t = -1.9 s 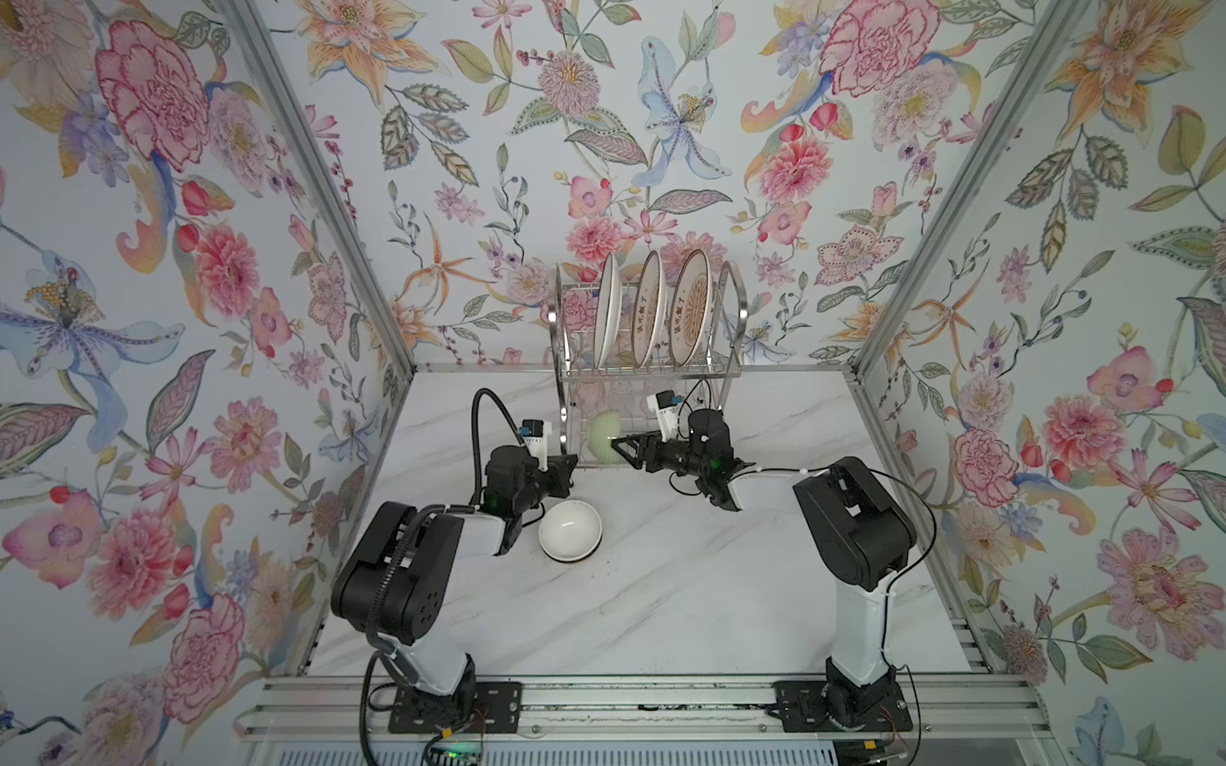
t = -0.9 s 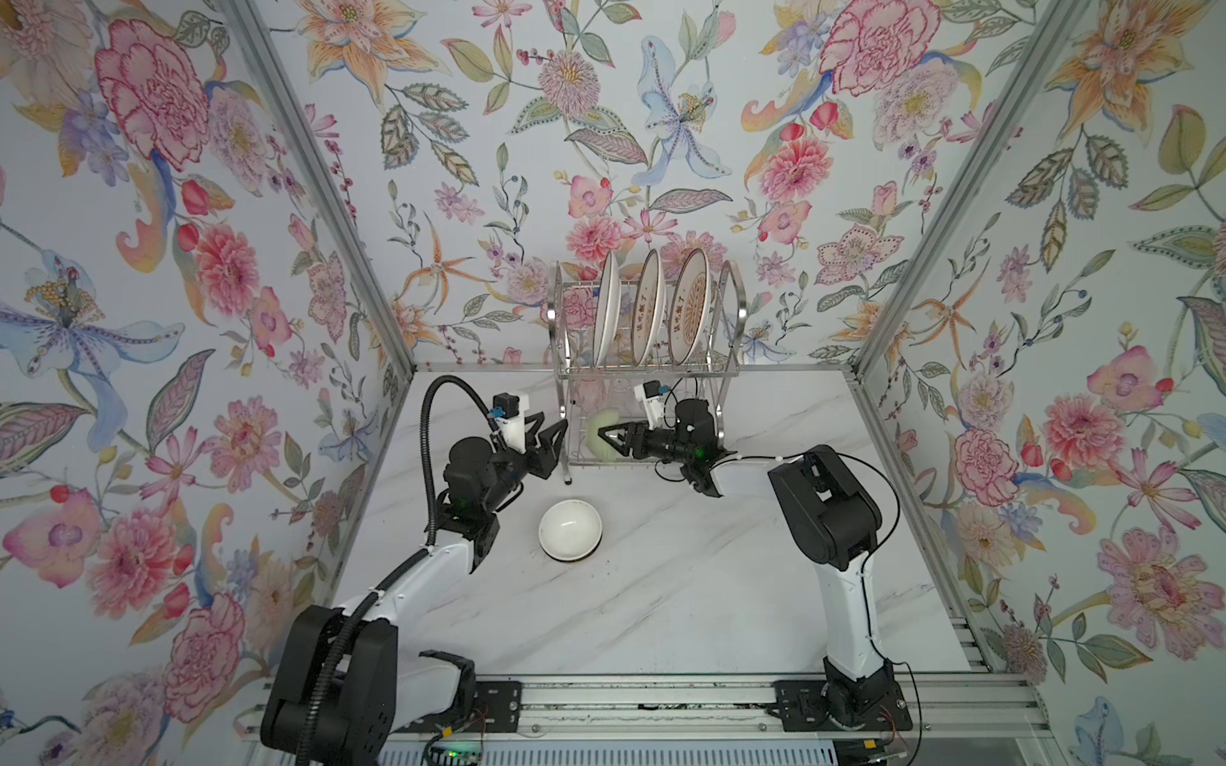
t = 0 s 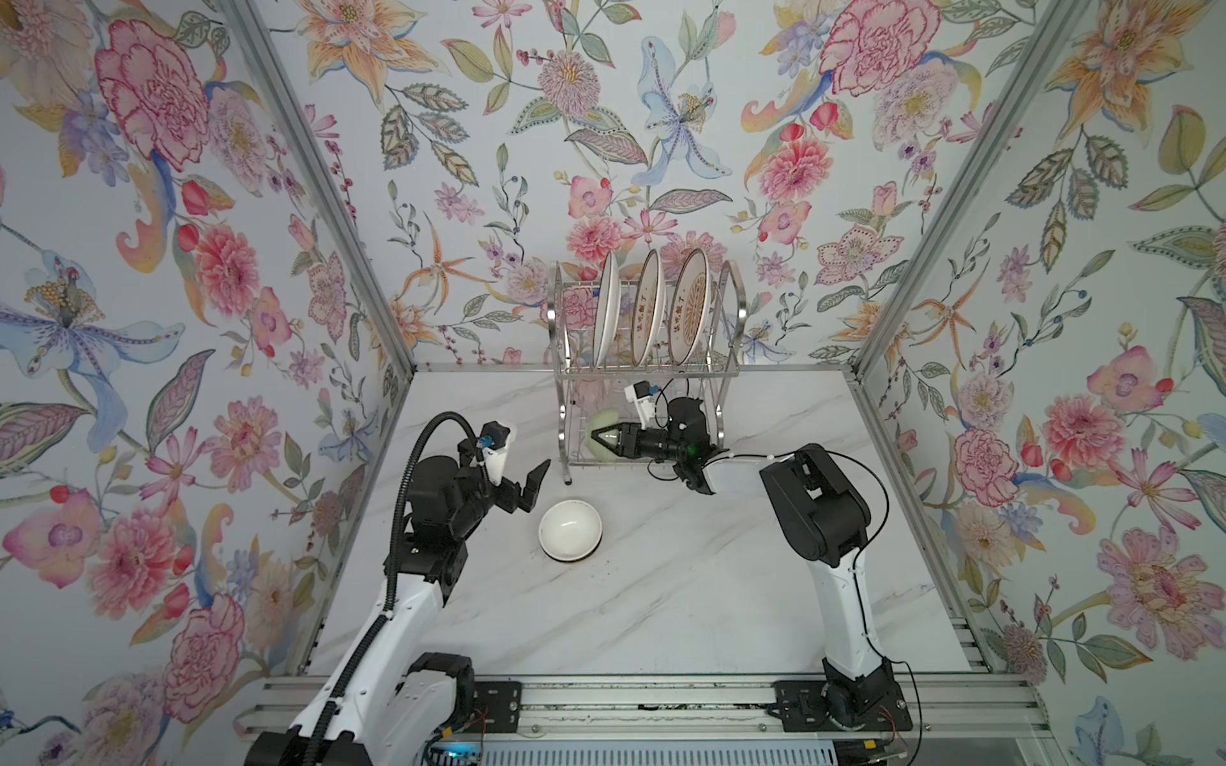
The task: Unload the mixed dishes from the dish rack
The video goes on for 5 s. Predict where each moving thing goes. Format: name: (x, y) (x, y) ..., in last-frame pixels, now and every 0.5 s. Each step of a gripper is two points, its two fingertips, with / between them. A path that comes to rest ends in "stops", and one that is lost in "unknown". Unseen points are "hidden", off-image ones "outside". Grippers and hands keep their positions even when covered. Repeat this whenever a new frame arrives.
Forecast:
green bowl: (605, 435) (605, 435) (605, 435) (605, 433) (604, 429) (605, 425) (610, 426) (608, 444) (597, 489) (584, 503) (571, 509)
robot's left gripper: (502, 437)/(548, 462) (498, 445)/(544, 469) (500, 447)/(545, 472) (499, 446)/(544, 471) (499, 446)/(544, 471) (492, 440)/(539, 465) (480, 419)/(531, 439) (464, 404)/(517, 416) (458, 418)/(508, 422) (452, 433)/(500, 433) (452, 435)/(500, 435)
robot's right gripper: (592, 434)/(599, 434) (592, 434)/(596, 434) (591, 432)/(593, 432) (591, 430)/(592, 430) (590, 422)/(591, 422) (593, 429)/(594, 428) (600, 434)/(600, 432) (597, 461)/(599, 457) (591, 517)/(592, 512) (584, 544)/(584, 538) (575, 546)/(574, 540)

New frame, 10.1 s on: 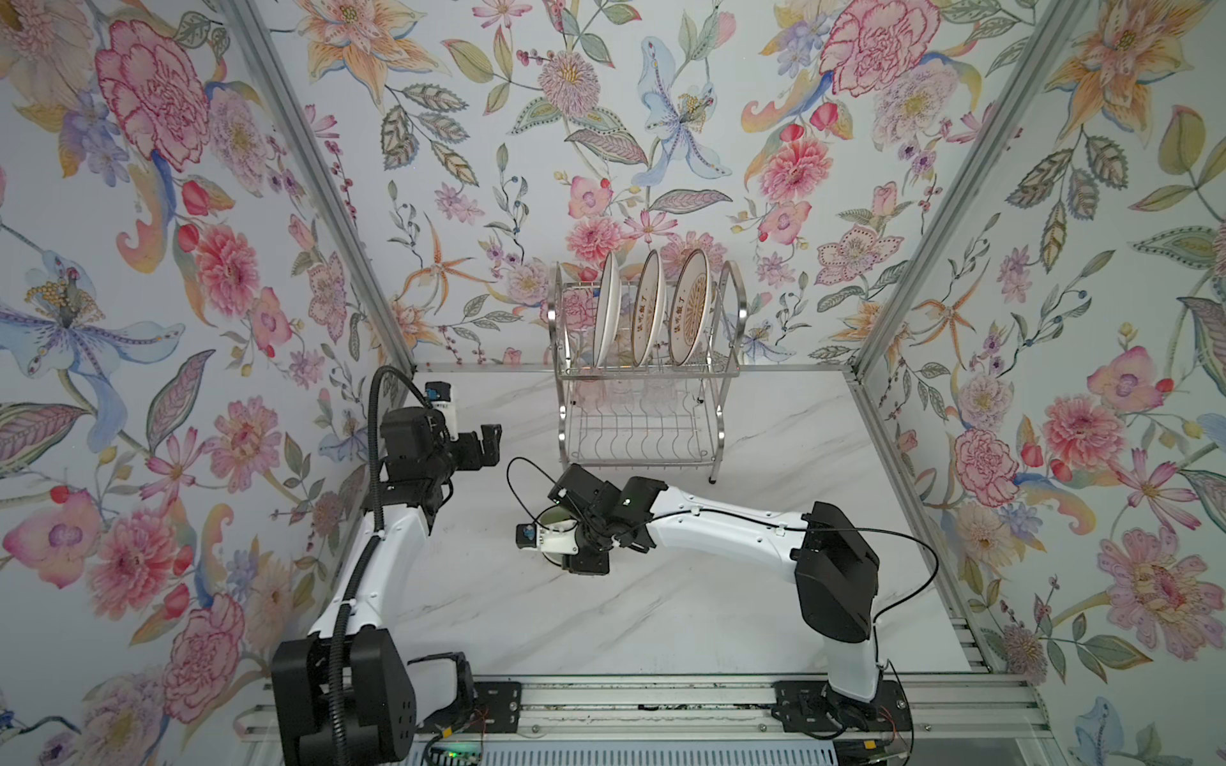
robot's left gripper: (451, 430)/(498, 428) (470, 385)/(521, 394) (541, 335)/(594, 365) (574, 321)/(618, 343) (587, 317)/(620, 331) (591, 318)/(618, 328) (589, 323)/(616, 332) (590, 327)/(613, 335) (589, 328)/(609, 333) (586, 321)/(609, 327) (594, 328)/(613, 333)
robot's right gripper: (565, 568)/(565, 546) (571, 537)/(587, 484) (638, 468)/(678, 430) (676, 450)/(720, 425) (682, 450)/(726, 425) (689, 444)/(734, 421) (690, 444)/(736, 421) stops

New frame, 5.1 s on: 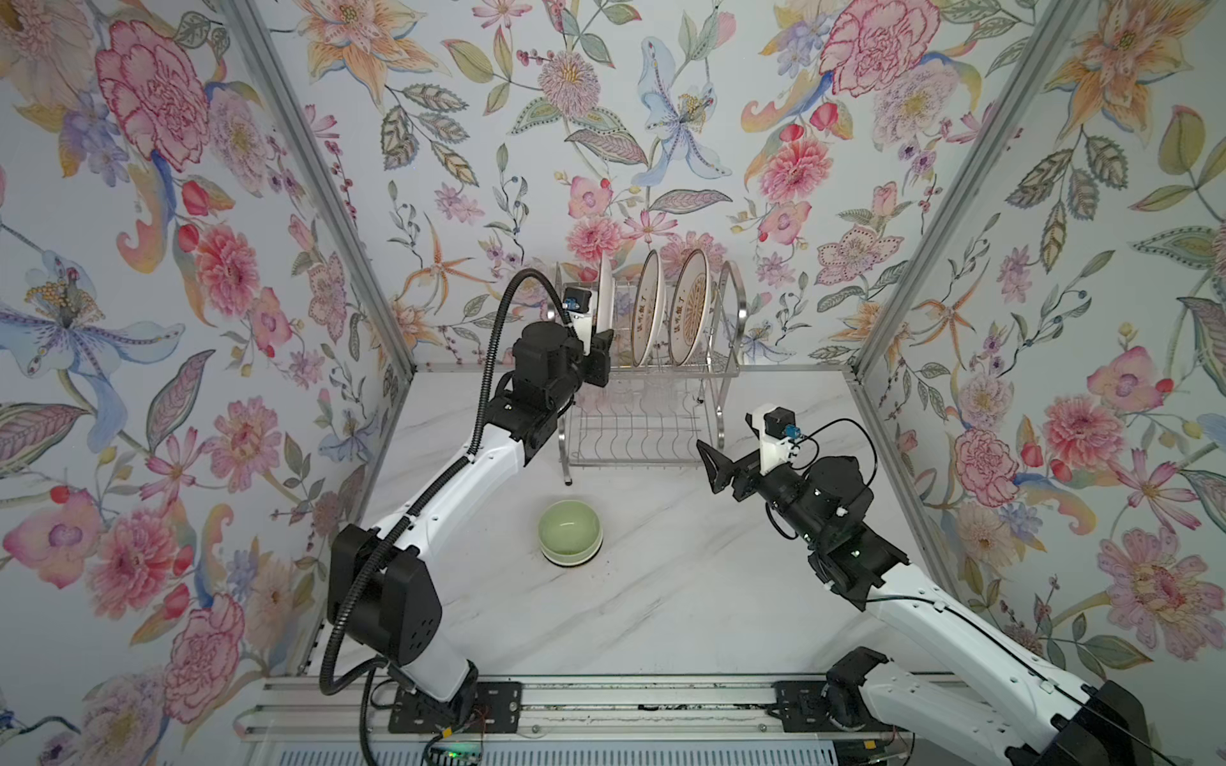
white plate with dark rim: (603, 310) (596, 308) (593, 308) (587, 289) (574, 271) (573, 323) (594, 411) (628, 468) (660, 495) (671, 501) (675, 503)
robot's left gripper: (596, 329)/(612, 333) (597, 333)/(607, 335) (600, 332)/(604, 333) (596, 325)/(601, 326) (581, 302)/(586, 304) (569, 364)/(575, 368) (577, 447)/(581, 453) (614, 505)/(615, 511) (640, 521)/(640, 525) (651, 520)/(650, 524) (651, 522)/(650, 526)
robot's right gripper: (699, 442)/(745, 418) (700, 441)/(747, 418) (701, 441)/(748, 418) (701, 441)/(748, 418) (699, 439)/(745, 417) (736, 419)/(776, 412) (767, 424)/(793, 437) (751, 452)/(772, 468) (716, 471)/(739, 484) (709, 473)/(725, 483) (707, 484)/(716, 491)

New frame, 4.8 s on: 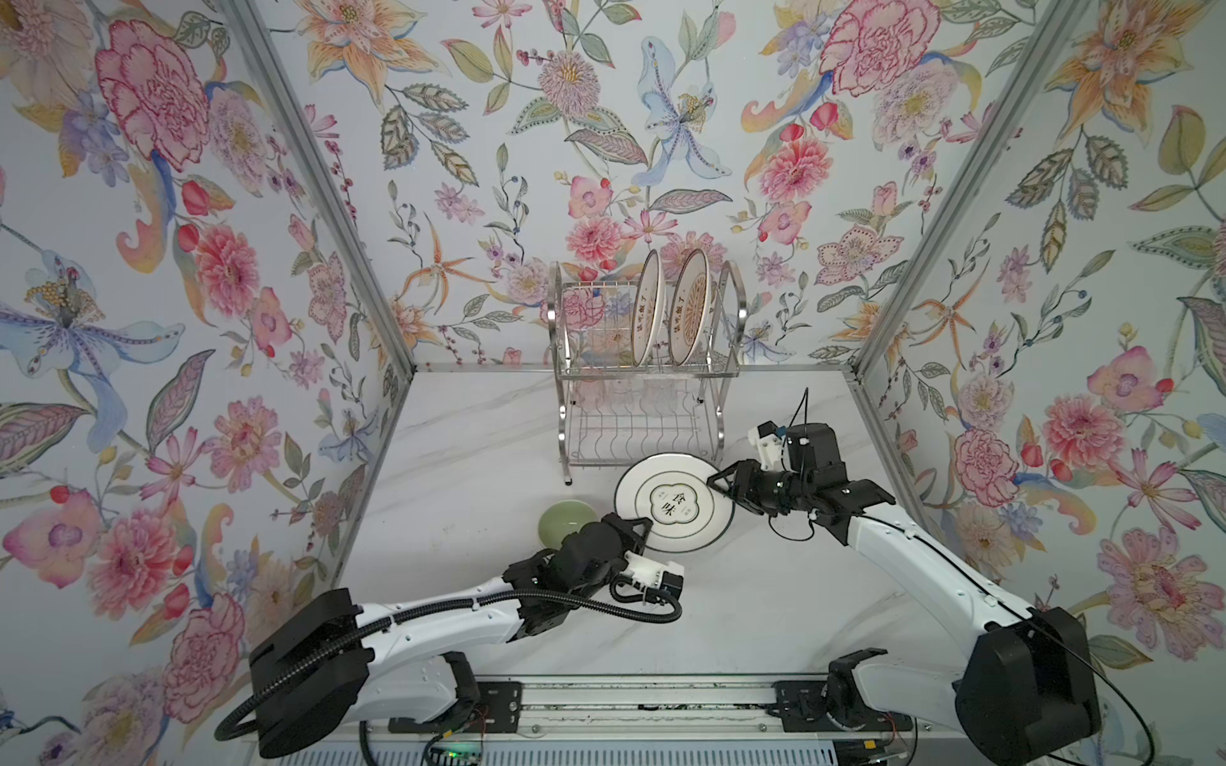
white plate with dark rim: (674, 502) (679, 501) (699, 494) (720, 504) (708, 531) (693, 534) stops
robot's left gripper: (650, 522)/(649, 526) (652, 523)/(650, 527) (654, 493)/(649, 535) (596, 445)/(631, 496) (562, 416)/(608, 459) (572, 404)/(616, 441) (583, 389)/(626, 426) (582, 380)/(626, 417) (585, 366)/(630, 403) (598, 346)/(637, 375) (641, 321)/(673, 346)
robot's right gripper: (708, 482)/(719, 489) (708, 490)/(711, 492) (739, 472)/(741, 473) (762, 491)/(764, 492) (739, 517)/(741, 517) (726, 519)/(728, 520) (725, 526)/(727, 527) (724, 525)/(733, 532) (726, 514)/(755, 530) (735, 498)/(774, 501) (719, 479)/(761, 465)

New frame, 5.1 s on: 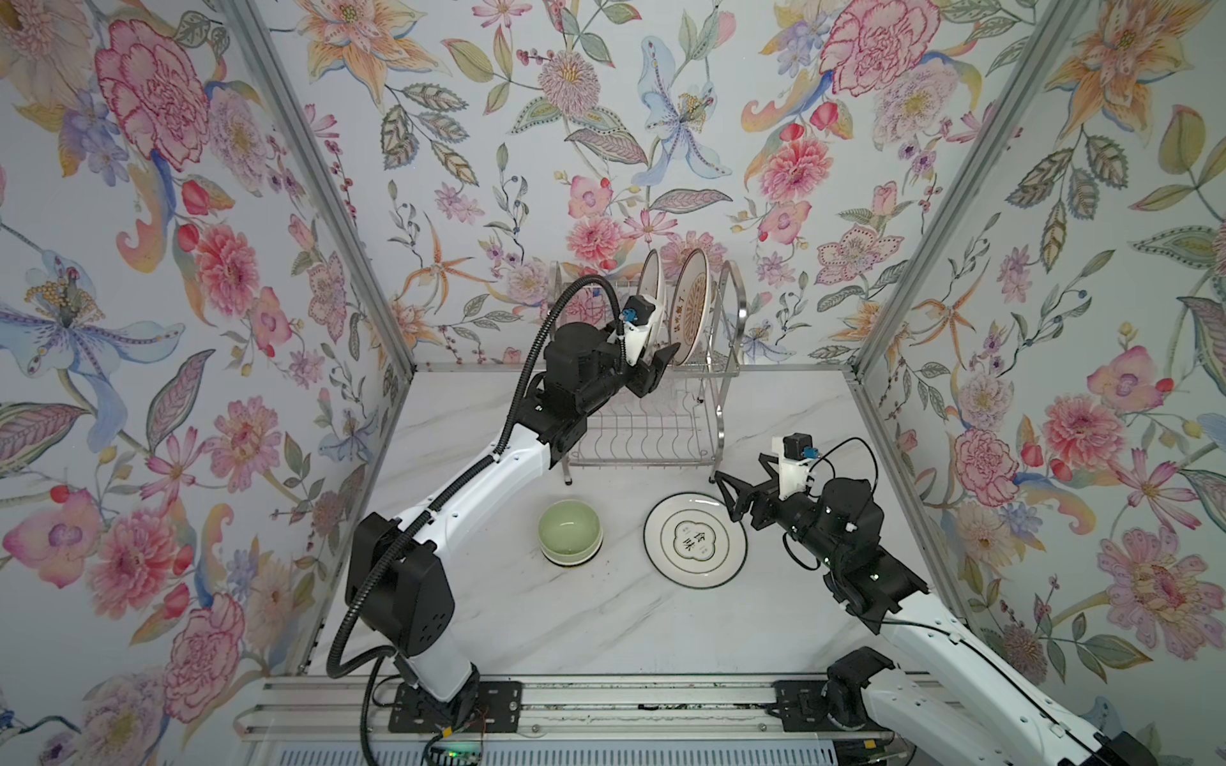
plate with orange sunburst: (647, 308) (647, 308) (648, 308) (649, 307) (649, 306) (649, 302) (643, 287) (614, 288) (614, 377) (628, 437) (639, 461)
robot's left gripper: (650, 324)/(678, 345) (648, 317)/(668, 328) (658, 315)/(673, 323) (659, 313)/(666, 317) (659, 314)/(663, 316) (659, 314)/(663, 315) (656, 295)/(661, 297) (616, 320)/(621, 323) (604, 409)/(608, 413) (629, 481)/(631, 486) (643, 504)/(643, 509)
robot's right gripper: (717, 474)/(759, 458) (720, 466)/(763, 448) (723, 468)/(767, 451) (725, 466)/(769, 451) (724, 465)/(768, 451) (723, 466)/(767, 452) (722, 463)/(765, 450) (724, 454)/(765, 444) (742, 448)/(778, 455) (742, 460)/(771, 472) (717, 458)/(741, 466)

